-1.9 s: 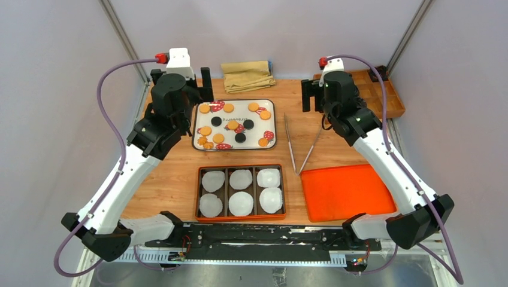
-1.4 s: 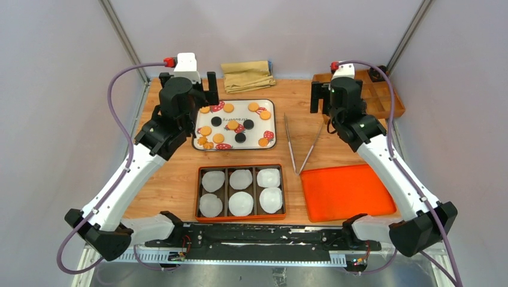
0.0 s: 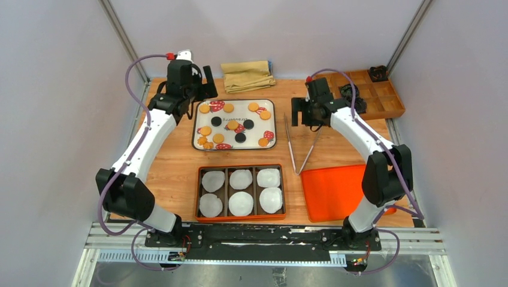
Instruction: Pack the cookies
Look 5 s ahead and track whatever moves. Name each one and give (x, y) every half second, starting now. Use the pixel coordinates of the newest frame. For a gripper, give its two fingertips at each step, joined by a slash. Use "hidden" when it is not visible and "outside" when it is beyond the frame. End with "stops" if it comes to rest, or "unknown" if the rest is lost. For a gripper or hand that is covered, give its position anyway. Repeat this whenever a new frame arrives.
metal tongs: (302, 144) (302, 144) (302, 144) (301, 144) (300, 143) (296, 121) (298, 120) (287, 126) (273, 131) (266, 139) (264, 139)
robot's left gripper: (192, 92)/(215, 87) (202, 98)/(223, 94) (200, 101)/(222, 96) (200, 102)/(222, 97) (200, 102)/(222, 98) (200, 101)/(222, 97) (198, 101)/(220, 96) (192, 102)/(215, 96) stops
robot's right gripper: (293, 124)/(314, 124) (290, 155)/(312, 155) (292, 162)/(313, 162) (289, 151)/(310, 153) (293, 149)/(308, 151) (290, 134)/(305, 133) (296, 134)/(311, 132) (287, 133)/(300, 129) (272, 138)/(284, 133) (267, 147)/(277, 142) (265, 146)/(274, 141)

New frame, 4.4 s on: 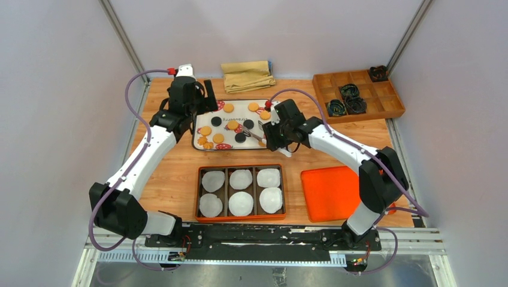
metal tongs: (266, 139) (264, 139) (262, 139) (264, 140) (264, 141) (263, 139) (263, 140) (267, 136) (285, 119) (297, 124) (304, 129)
black round cookie: (248, 124) (248, 124) (249, 124) (251, 123) (249, 124) (249, 124) (249, 124) (256, 122) stops
robot's left gripper: (190, 104)/(214, 99) (190, 104)/(213, 100) (190, 105)/(213, 101) (190, 105)/(214, 100) (191, 105)/(214, 101) (195, 104)/(212, 101) (200, 103)/(208, 102) (200, 103)/(207, 102) (200, 103)/(208, 102) (203, 104)/(210, 103) (205, 104)/(212, 103)
robot's right gripper: (267, 147)/(277, 142) (266, 146)/(274, 141) (261, 146)/(269, 140) (266, 146)/(275, 141) (263, 149)/(271, 144) (263, 146)/(272, 142) (263, 147)/(271, 143) (267, 145)/(275, 141) (278, 126)/(287, 122) (301, 131)/(309, 129) (302, 139)/(310, 138)

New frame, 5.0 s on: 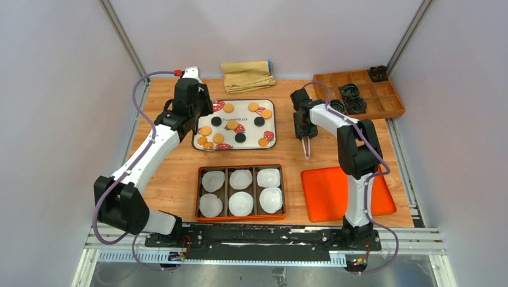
metal tongs: (304, 129) (302, 128) (301, 127) (301, 121) (301, 105) (304, 113) (306, 114) (304, 113) (300, 114) (291, 123) (279, 132)
robot's right gripper: (302, 139)/(310, 138) (295, 136)/(313, 135) (294, 131)/(308, 130) (299, 132)/(306, 131) (298, 109)/(306, 108) (300, 120)/(309, 118) (300, 120)/(312, 118) (299, 119)/(312, 117) (298, 120)/(309, 118) (285, 126)/(296, 123) (270, 136)/(280, 131)

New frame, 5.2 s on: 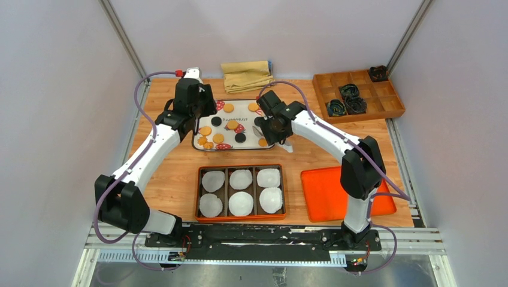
metal tongs: (273, 136) (271, 138) (270, 136) (267, 148) (263, 173) (261, 187) (258, 189) (256, 188) (252, 182) (251, 168) (253, 151)
black round cookie: (259, 121) (259, 121) (260, 120) hidden hidden (239, 180) stops
robot's right gripper: (271, 143)/(281, 138) (269, 143)/(278, 139) (269, 141)/(278, 137) (267, 145)/(276, 140) (264, 183)/(271, 175) (260, 192)/(267, 184) (259, 194)/(266, 186) (255, 193)/(262, 185) (253, 192)/(262, 182) (252, 167)/(262, 157) (251, 160)/(261, 152)

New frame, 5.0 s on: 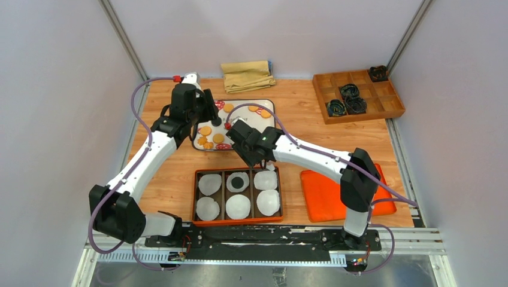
metal tongs: (253, 151) (255, 148) (255, 149) (262, 145) (256, 164) (242, 184) (237, 186) (237, 186) (244, 175) hidden hidden
black round cookie: hidden hidden hidden (242, 130) (229, 153) (214, 179) (210, 184) (210, 187) stops
robot's left gripper: (204, 111)/(217, 109) (203, 111)/(217, 109) (203, 111)/(217, 108) (202, 111)/(214, 109) (203, 112)/(215, 110) (202, 112)/(215, 110) (200, 112)/(214, 110) (201, 113)/(217, 110) (198, 109)/(212, 107) (221, 128)/(221, 128) (236, 167)/(236, 168)
robot's right gripper: (252, 160)/(261, 152) (254, 156)/(263, 148) (254, 155)/(262, 149) (260, 150)/(269, 144) (259, 173)/(266, 165) (245, 191)/(251, 182) (238, 194)/(243, 185) (237, 196)/(243, 183) (239, 184)/(245, 175) (278, 160)/(286, 154) (304, 147)/(313, 144)

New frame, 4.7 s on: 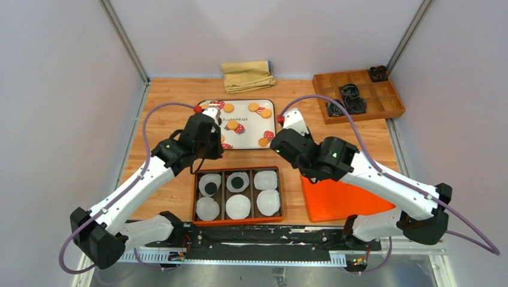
metal tongs: hidden hidden hidden hidden hidden (295, 138) (277, 129) (255, 124) (248, 123) (248, 123) (255, 118)
black round cookie: (237, 182) (237, 182) (238, 180) (240, 167) (240, 159) (238, 154) stops
black round cookie: (210, 188) (210, 188) (211, 185) (214, 170) (214, 161) (212, 156) stops
orange box with white paper cups: (238, 196) (238, 196) (239, 193) (239, 179) (238, 171) (236, 165) stops
robot's left gripper: (223, 150)/(223, 150) (237, 174)/(237, 174) (238, 174)/(238, 174) (235, 158)/(235, 158) (234, 152)/(234, 152) (231, 145)/(231, 145) (224, 125)/(231, 125) (215, 120)/(224, 120) (213, 120)/(221, 120) stops
robot's right gripper: (296, 152)/(305, 148) (306, 146)/(315, 143) (305, 145)/(314, 143) (303, 142)/(312, 139) (305, 139)/(313, 137) (295, 135)/(303, 132) (278, 130)/(284, 128) (252, 129)/(261, 125) (247, 131)/(256, 126) (247, 132)/(255, 127) (253, 129)/(261, 125)

